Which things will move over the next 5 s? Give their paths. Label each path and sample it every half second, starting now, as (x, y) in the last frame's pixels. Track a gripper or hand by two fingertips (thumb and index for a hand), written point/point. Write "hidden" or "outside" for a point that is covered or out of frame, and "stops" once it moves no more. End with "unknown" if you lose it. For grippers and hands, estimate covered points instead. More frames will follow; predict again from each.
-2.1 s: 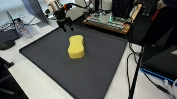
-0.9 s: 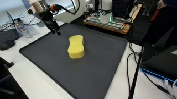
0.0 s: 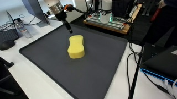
gripper: (69, 29)/(72, 33) (75, 32)/(76, 36) (77, 36)/(78, 40) (78, 38)/(78, 42) (78, 40)/(78, 42) (78, 41)/(78, 41) (78, 41)/(78, 41) (79, 41)/(79, 41) (79, 41)/(79, 41) (78, 40)/(79, 42) (75, 36)/(76, 39)

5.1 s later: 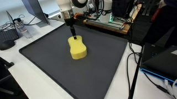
gripper: (74, 35)/(76, 39) (73, 32)/(74, 35) (74, 27)/(77, 31) (76, 27)/(80, 33) (77, 31)/(80, 39) (77, 33)/(77, 41) (77, 33)/(75, 42) (75, 32)/(73, 40) (68, 33)/(65, 40) (63, 35)/(60, 40) (61, 36)/(59, 40)

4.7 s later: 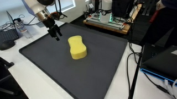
human hand: (157, 7)/(157, 10) (157, 6)/(158, 9) (157, 6)/(158, 9) (158, 6)/(159, 8) (159, 5)/(159, 8) (159, 5)/(160, 8) (160, 5)/(160, 8) (161, 5)/(161, 7) (162, 4)/(162, 7) (163, 4)/(163, 7) (164, 5)/(164, 7)
gripper: (62, 36)/(59, 40) (61, 36)/(59, 40) (64, 33)/(63, 35) (67, 29)/(66, 29) (71, 30)/(71, 29) (75, 31)/(75, 30) (74, 32)/(74, 31) (73, 31)/(72, 29) (77, 31)/(76, 29) (78, 31)/(77, 30) (81, 30)/(80, 31)

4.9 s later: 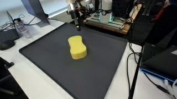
human hand: (164, 4)/(164, 7) (163, 5)/(163, 8) (162, 5)/(163, 8) (161, 6)/(162, 9) (160, 6)/(161, 10) (160, 7)/(160, 10) (160, 7)/(160, 10) (160, 7)/(160, 10) (160, 7)/(160, 10) stops
gripper: (80, 31)/(79, 31) (82, 27)/(82, 28) (85, 23)/(89, 23) (87, 22)/(98, 22) (84, 29)/(96, 29) (74, 35)/(85, 36) (64, 36)/(73, 38) (65, 37)/(71, 39) (65, 36)/(71, 39) (66, 37)/(71, 40) (68, 36)/(71, 41)

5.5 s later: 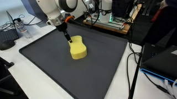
gripper: (69, 37)/(71, 42) (70, 37)/(72, 43) (70, 39)/(72, 43) (71, 41)/(73, 45) (71, 40)/(72, 43) (71, 40)/(72, 42) (72, 41)/(72, 42) (73, 41)/(73, 42) stops

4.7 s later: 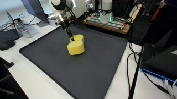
gripper: (74, 41)/(74, 41) (74, 41)/(74, 41) (74, 41)/(74, 41) (74, 41)/(74, 41) (74, 41)/(74, 41) (72, 38)/(73, 39) (71, 33)/(72, 35) (71, 30)/(73, 35) (72, 30)/(72, 37) (69, 31)/(69, 39) (65, 36)/(66, 42)

